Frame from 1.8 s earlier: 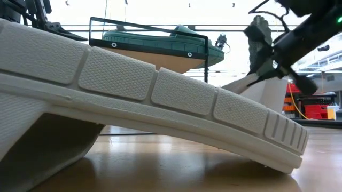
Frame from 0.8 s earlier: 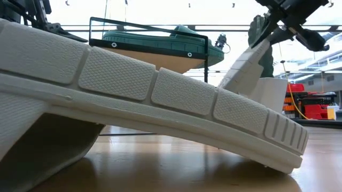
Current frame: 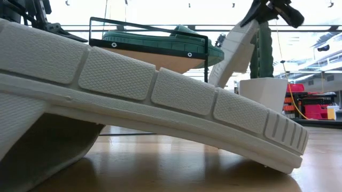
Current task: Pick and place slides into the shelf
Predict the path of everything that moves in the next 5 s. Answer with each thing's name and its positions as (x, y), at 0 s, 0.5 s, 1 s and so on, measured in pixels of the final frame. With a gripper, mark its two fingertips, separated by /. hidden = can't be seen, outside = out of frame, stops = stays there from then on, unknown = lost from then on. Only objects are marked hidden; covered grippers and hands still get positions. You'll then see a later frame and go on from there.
white slide sandal: (234, 54) (212, 5) hidden hidden hidden hidden hidden hidden hidden hidden hidden

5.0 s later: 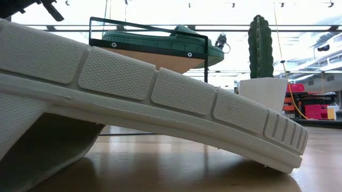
white slide sandal: hidden hidden (119, 0) (128, 0) (130, 0) (117, 2) (114, 9) (121, 12) (131, 7) (137, 6) (143, 5)

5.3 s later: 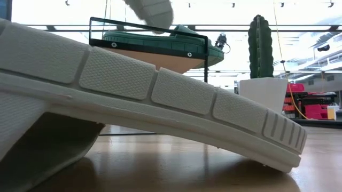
white slide sandal: (146, 4) (150, 9) (152, 13) (150, 14) (146, 17) (145, 20) (143, 23) (142, 27) (139, 31) (135, 36) (135, 39)
left gripper: outside outside outside outside outside outside (119, 5)/(122, 0) (118, 13)/(121, 8) (116, 23)/(119, 19) (114, 30)/(117, 26) (118, 31)/(119, 28)

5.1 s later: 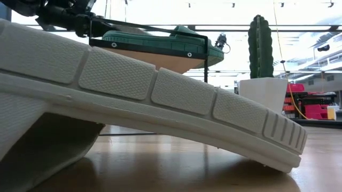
white slide sandal: (135, 39) (135, 40) (133, 42) (130, 45) hidden hidden hidden hidden hidden hidden hidden
left gripper: (119, 31)/(120, 28) (116, 33)/(118, 30) (112, 36)/(114, 32) (109, 41)/(111, 36) (105, 49)/(108, 44) (102, 52)/(108, 45) (102, 48)/(108, 40) (103, 44)/(109, 34) (69, 46)/(79, 36) (49, 56)/(66, 47) (48, 74)/(71, 67)

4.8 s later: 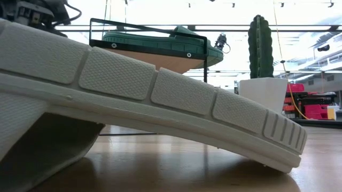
left gripper: (51, 69)/(72, 61) (44, 81)/(69, 75) (37, 89)/(64, 84) (30, 90)/(57, 84) (26, 87)/(52, 82) (24, 84)/(51, 79) (25, 82)/(51, 76) (29, 79)/(48, 75) (33, 76)/(43, 74) (35, 75)/(43, 72) outside

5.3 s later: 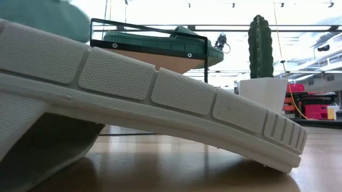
green slide sandal: (29, 28) (59, 13) (121, 13) (130, 21) (138, 23) (142, 26) (146, 28) (133, 24) (134, 25) (138, 28) (142, 30)
left gripper: outside outside outside outside outside (157, 1)/(160, 2) (159, 3)/(162, 4) outside outside outside (157, 10)/(160, 11)

